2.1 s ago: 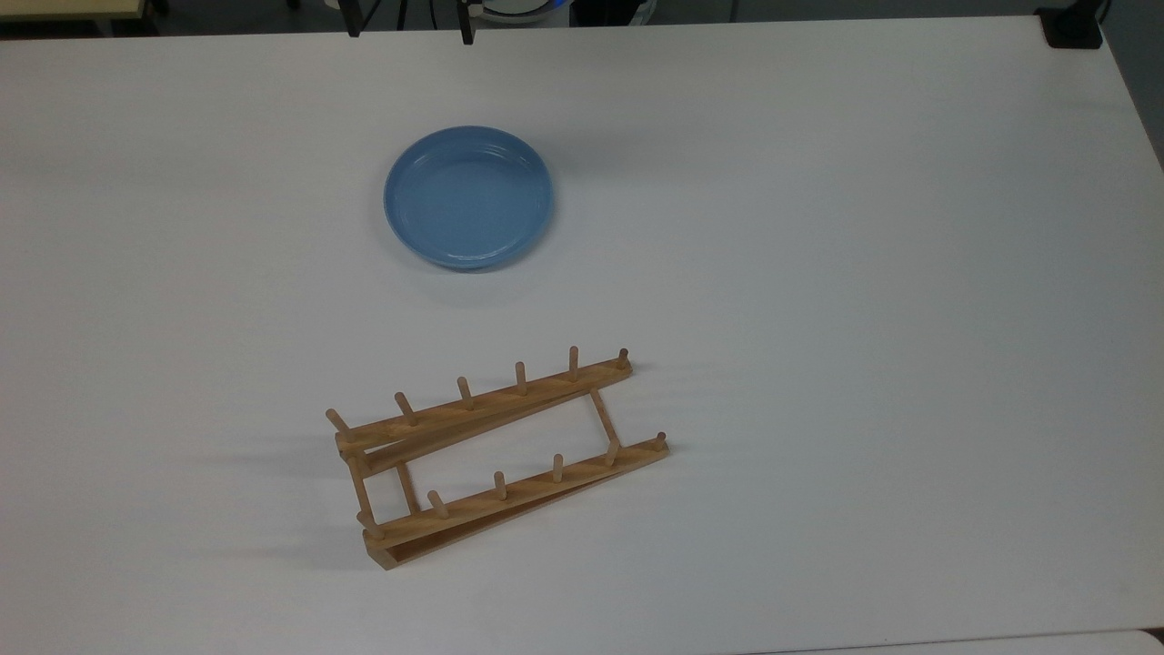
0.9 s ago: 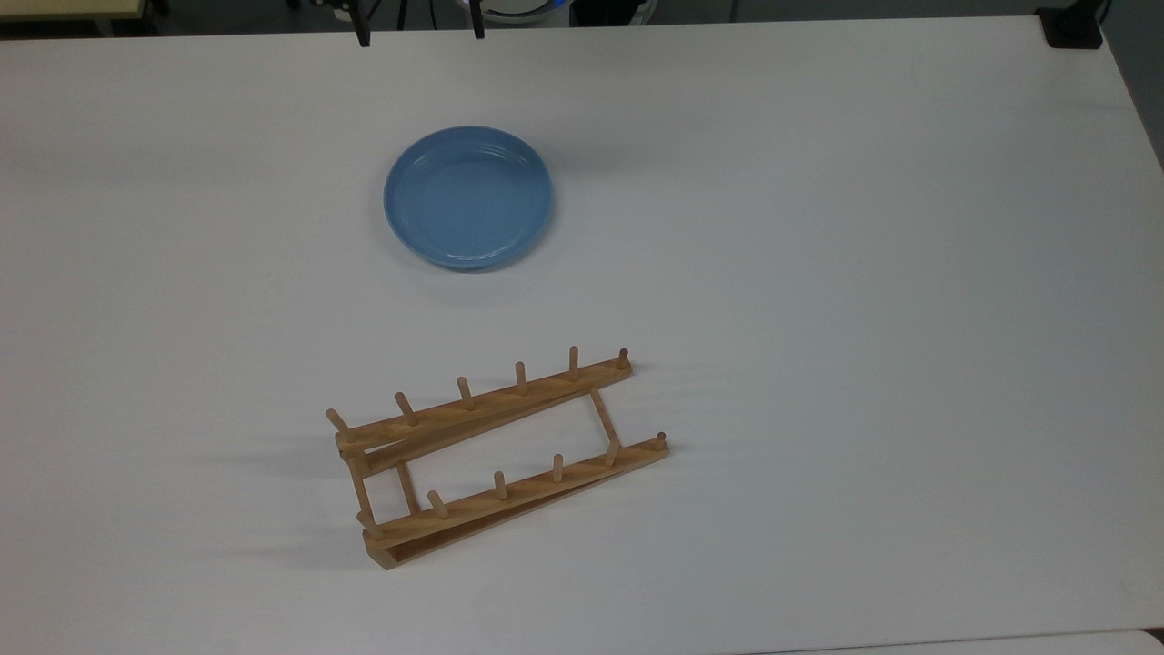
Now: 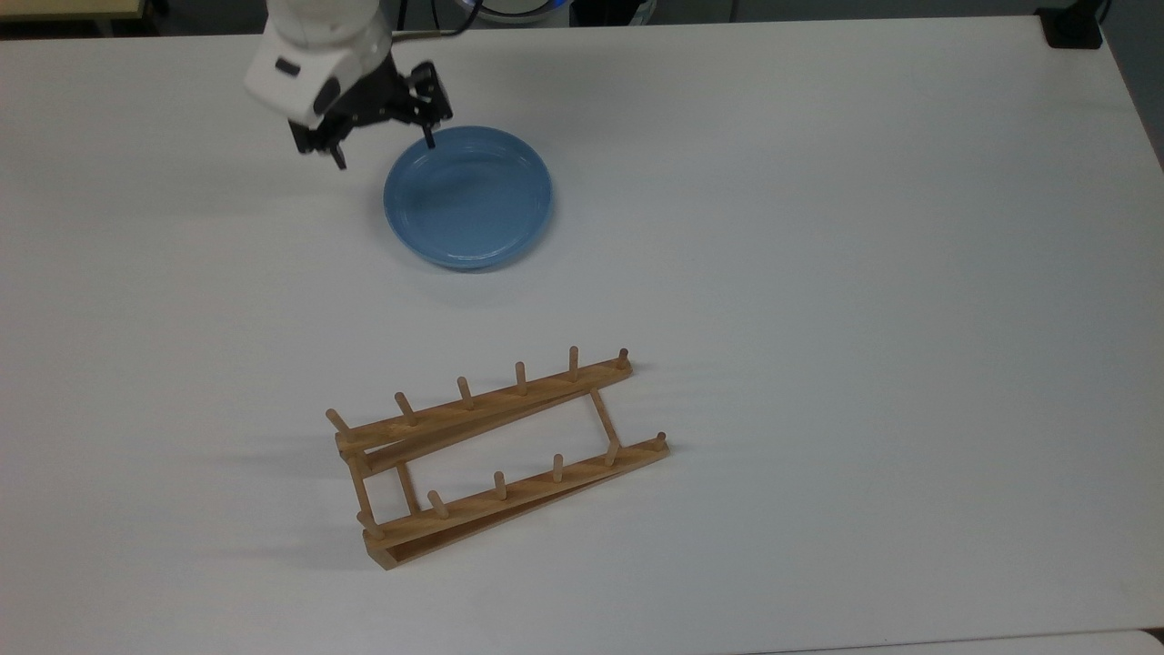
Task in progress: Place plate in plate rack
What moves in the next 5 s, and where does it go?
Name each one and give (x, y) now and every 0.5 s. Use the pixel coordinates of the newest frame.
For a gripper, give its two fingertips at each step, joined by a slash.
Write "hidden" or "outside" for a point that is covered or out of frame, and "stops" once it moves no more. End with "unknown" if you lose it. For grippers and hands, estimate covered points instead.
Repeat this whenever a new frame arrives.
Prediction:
blue plate: (467, 198) (467, 198) (468, 199) (479, 220) (465, 225) (433, 248) (428, 318) (403, 350) (320, 372) (290, 387) (303, 391)
gripper: (346, 165)/(428, 147) (339, 221)/(413, 204) (364, 231)/(401, 224) (396, 233)/(400, 233) (372, 227)/(376, 227) (323, 221)/(328, 221) (307, 258)/(313, 259) (307, 257)/(313, 260) (235, 270)/(240, 274) (202, 277)/(207, 281) (248, 278)/(253, 282)

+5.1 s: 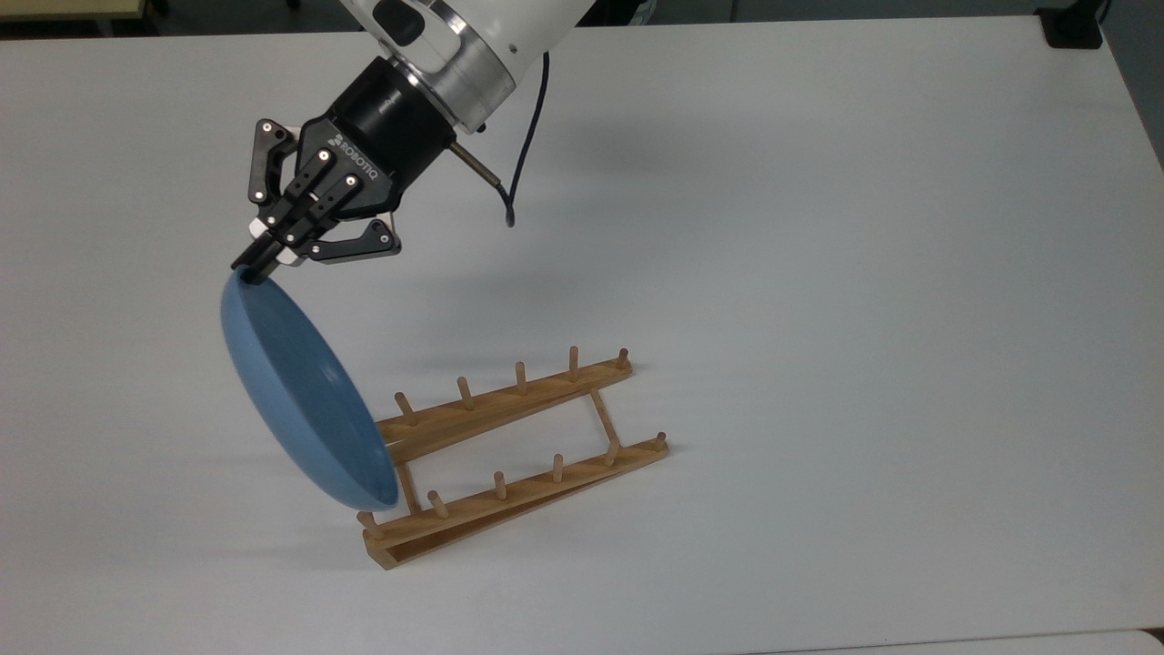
blue plate: (307, 391) (314, 398) (339, 413) (355, 427) (360, 431) stops
gripper: (243, 275)/(248, 279) (248, 283)/(252, 287) (273, 305)/(277, 309) (294, 320)/(298, 324) (299, 325)/(303, 330) (292, 319)/(319, 348) (284, 294)/(333, 351) (320, 228)/(384, 300) (354, 118)/(412, 183) (389, 23)/(452, 81) (392, 20)/(472, 65)

